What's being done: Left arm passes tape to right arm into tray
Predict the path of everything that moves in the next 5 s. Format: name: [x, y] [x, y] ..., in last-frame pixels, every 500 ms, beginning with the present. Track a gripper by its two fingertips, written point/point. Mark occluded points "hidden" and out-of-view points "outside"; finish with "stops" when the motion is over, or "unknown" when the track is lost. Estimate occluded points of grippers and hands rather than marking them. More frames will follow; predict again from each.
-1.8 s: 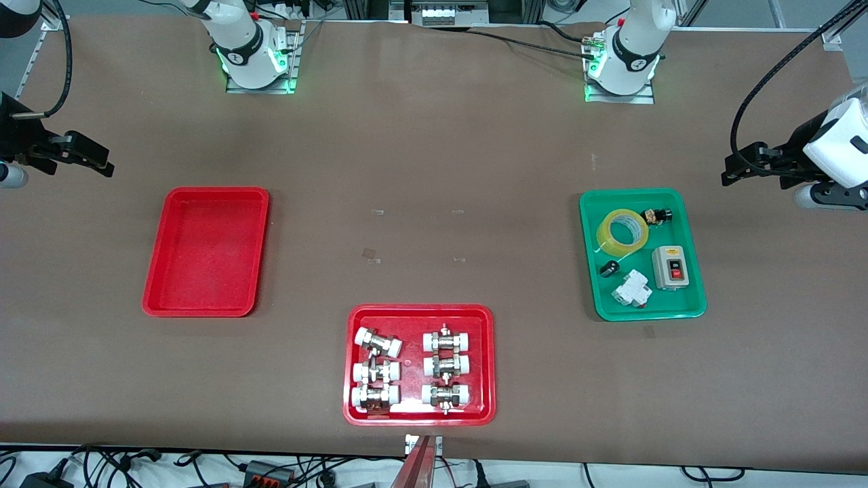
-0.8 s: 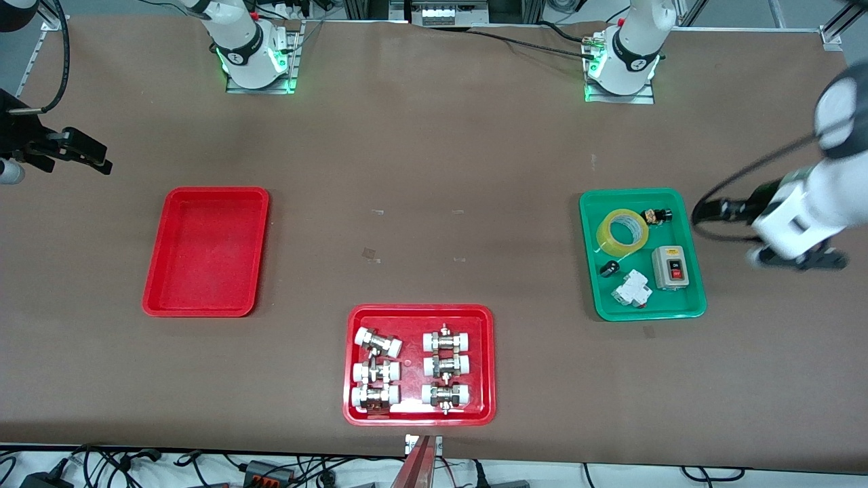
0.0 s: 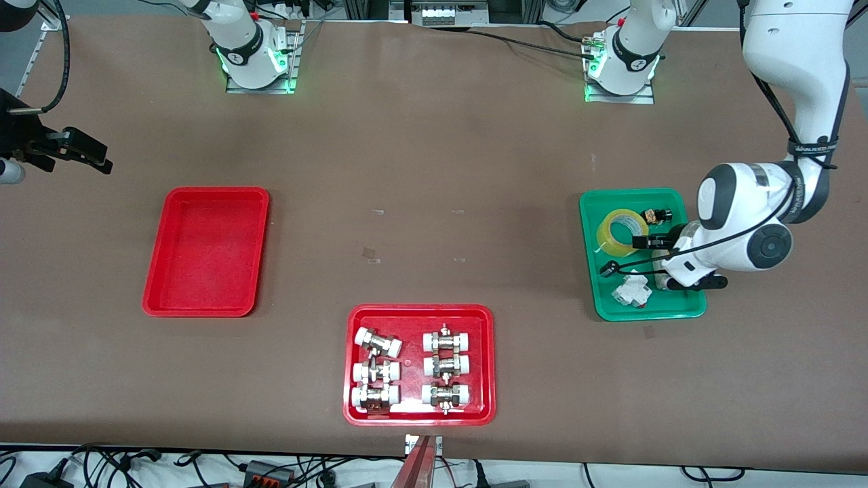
yellow tape roll: [623, 233] [623, 233] [623, 233] [623, 233] [624, 232] [627, 229] [634, 220] [633, 196] [551, 195] [444, 212] [384, 223]
robot's left gripper: [635, 241]/[672, 240] [631, 238]/[666, 234] [630, 234]/[661, 230] [631, 233]/[655, 229] [637, 231]/[647, 230] [638, 231]/[646, 230] [653, 217]/[662, 217] [667, 194]/[677, 195] [579, 180]/[589, 184] [457, 213]/[465, 215] [399, 217]/[407, 218]
robot's right gripper: [54, 167]/[107, 169] [54, 167]/[107, 169] [54, 167]/[107, 169] [55, 167]/[108, 169] [59, 162]/[111, 164] [59, 162]/[111, 164] [59, 162]/[111, 164] [66, 164]/[118, 165] [116, 177]/[163, 174] [188, 198]/[225, 190] [269, 226]/[292, 208]

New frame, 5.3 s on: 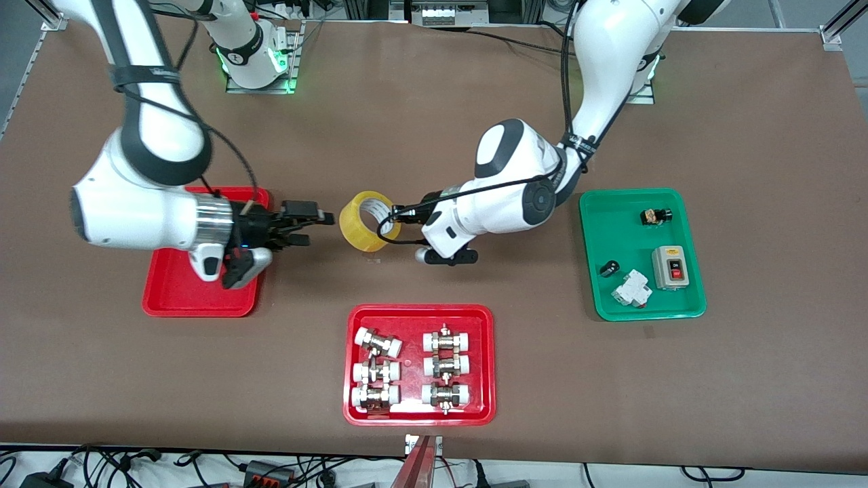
yellow tape roll: [369, 221] [365, 226] [364, 228] [364, 229] [365, 229] [365, 229] [355, 236] [280, 245] [234, 247] [213, 246] [212, 242]
robot's left gripper: [388, 217]/[396, 218] [382, 222]/[390, 222] [382, 223]/[390, 223] [382, 224]/[390, 224] [382, 224]/[390, 224] [392, 242]/[415, 241] [560, 228]/[590, 243] [674, 195]/[718, 216] [744, 210]/[798, 221] [737, 188]/[791, 193] [745, 186]/[797, 191]
robot's right gripper: [309, 240]/[333, 220] [327, 242]/[350, 223] [334, 240]/[358, 220] [341, 236]/[359, 221] [345, 233]/[358, 221] [345, 233]/[358, 221] [342, 235]/[355, 224] [262, 254]/[273, 248] [196, 243]/[200, 242] stops

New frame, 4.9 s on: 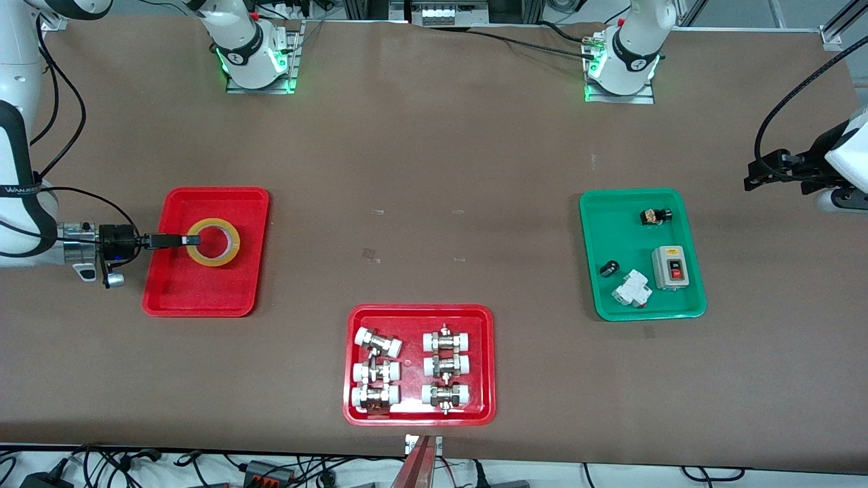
robot's left gripper: [746, 186]/[799, 190] [723, 183]/[775, 190] [721, 178]/[774, 185] [714, 174]/[766, 183] stops
robot's right gripper: [196, 240]/[200, 239] [193, 243]/[197, 243] [187, 241]/[199, 238] [189, 247]/[208, 241] [174, 255]/[198, 244] [148, 258]/[183, 254] [93, 241]/[144, 241] [49, 230]/[105, 232] [20, 232]/[77, 235] [34, 211]/[89, 214] [45, 186]/[100, 188]

